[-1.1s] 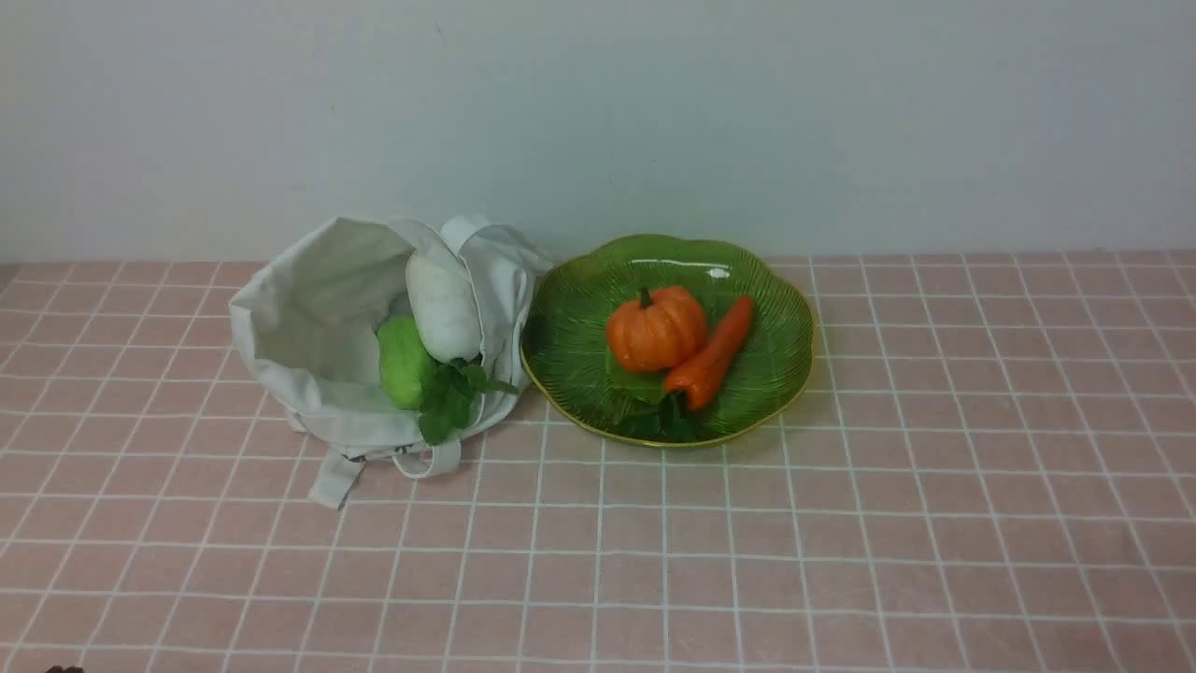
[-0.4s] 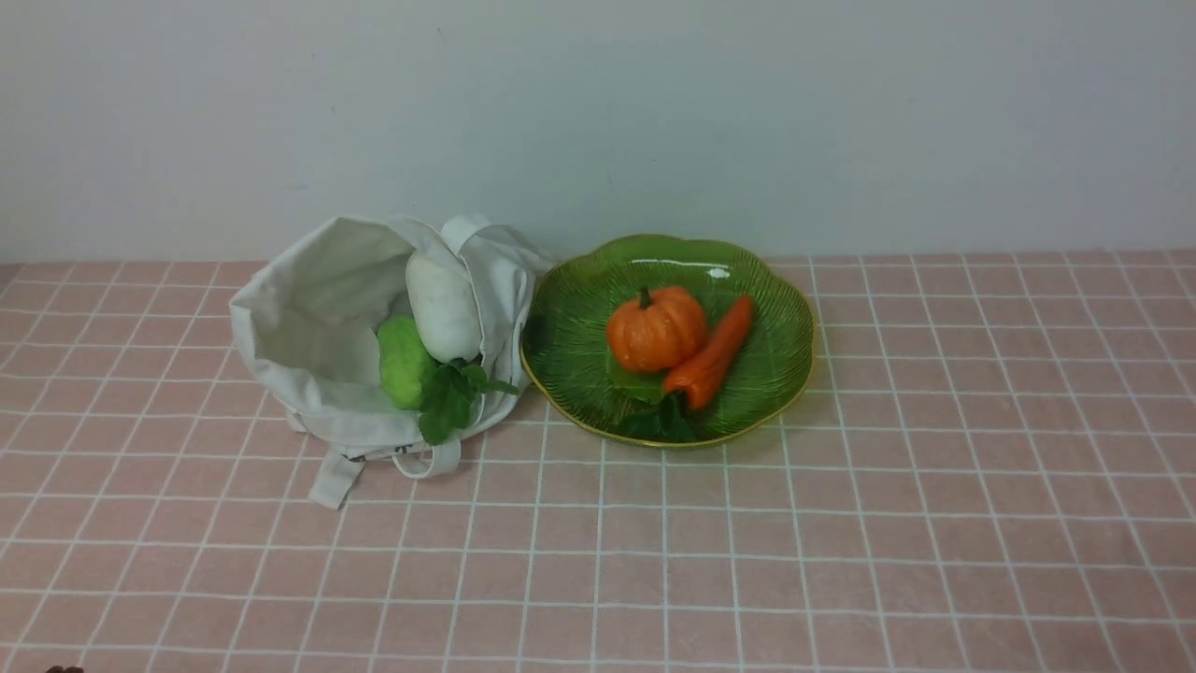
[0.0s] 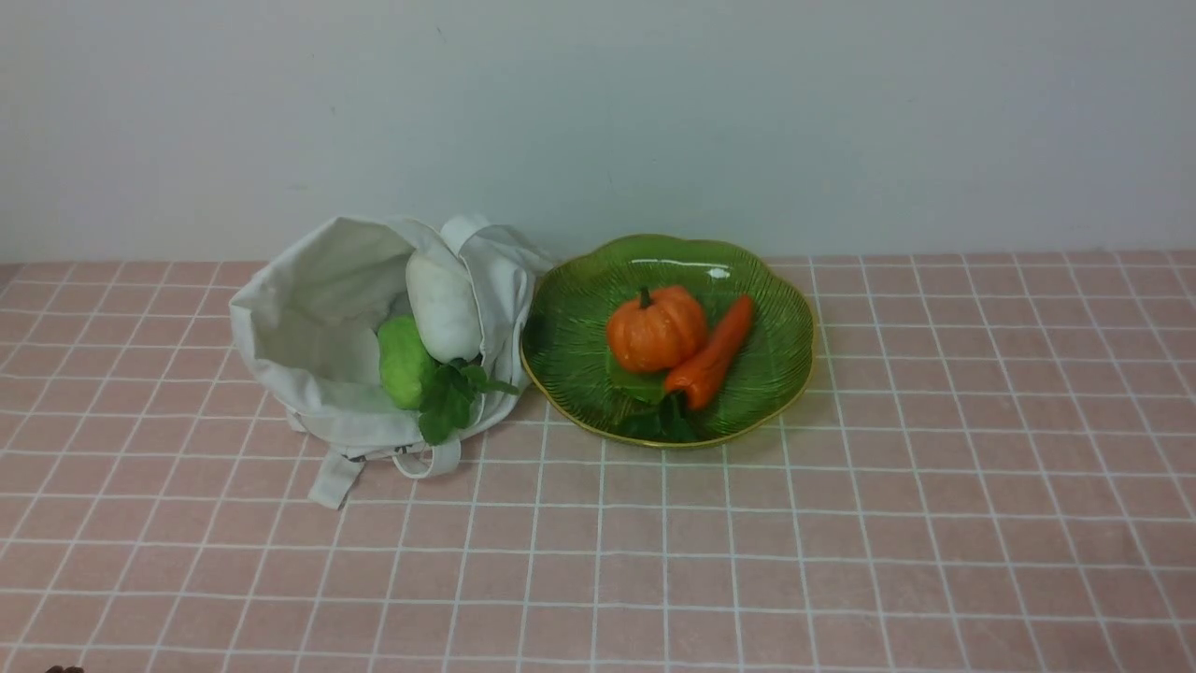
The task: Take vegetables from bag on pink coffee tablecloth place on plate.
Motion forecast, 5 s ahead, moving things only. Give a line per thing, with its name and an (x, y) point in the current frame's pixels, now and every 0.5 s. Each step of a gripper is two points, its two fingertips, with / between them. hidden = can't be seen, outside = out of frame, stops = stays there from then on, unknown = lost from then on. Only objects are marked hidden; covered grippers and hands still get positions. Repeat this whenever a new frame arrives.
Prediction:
white radish with green leaves: (447, 336) (447, 336) (447, 336) (447, 336) (447, 336) (447, 336) (450, 336) (397, 334) (340, 331) (642, 320) (697, 325)
small orange pumpkin: (656, 329) (656, 329) (656, 329) (656, 329) (656, 329) (656, 329) (656, 329) (656, 329) (656, 329) (656, 329) (612, 322)
robot's left gripper: outside outside outside (161, 636)/(161, 636) (230, 534)/(237, 534) (356, 361)/(411, 345) (406, 332)/(464, 305) (421, 298)/(463, 280) (301, 308)/(358, 300) (653, 271)/(706, 277) (664, 293)/(729, 301)

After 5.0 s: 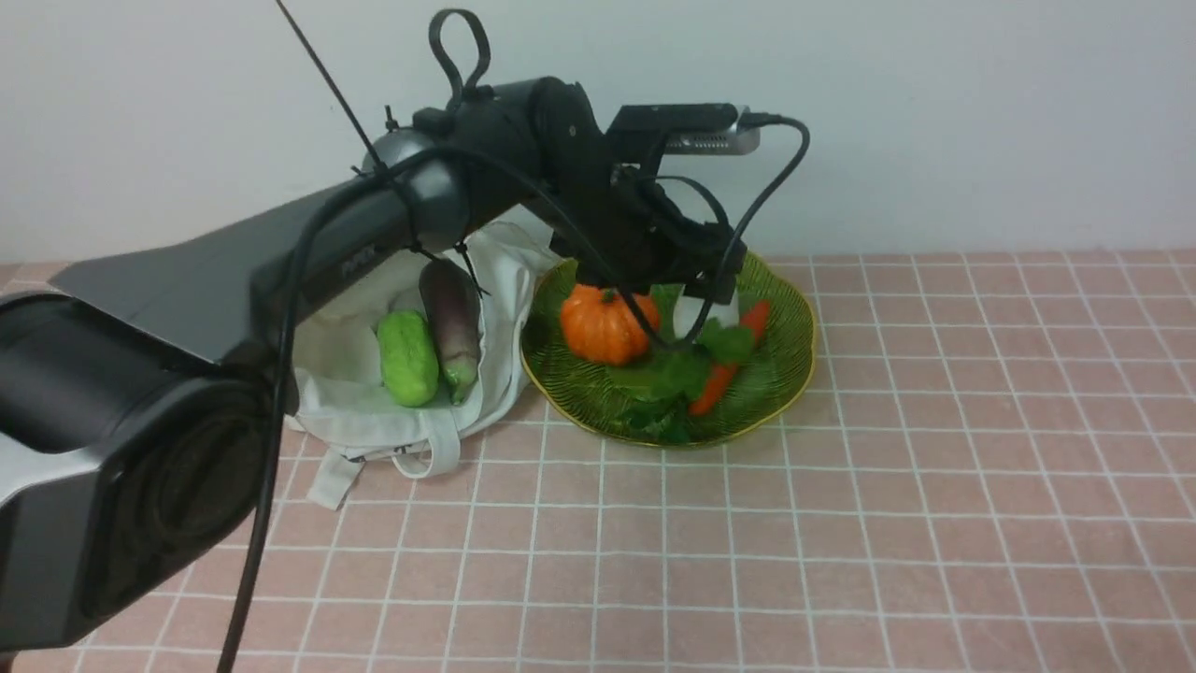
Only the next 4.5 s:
white radish with green leaves: (699, 325) (686, 324) (673, 323) stops
robot's left gripper: (661, 288)/(729, 295) (612, 55)/(651, 65) (329, 132)/(329, 132) (212, 613)/(212, 613) (224, 670)/(224, 670) (174, 657)/(174, 657) outside outside stops

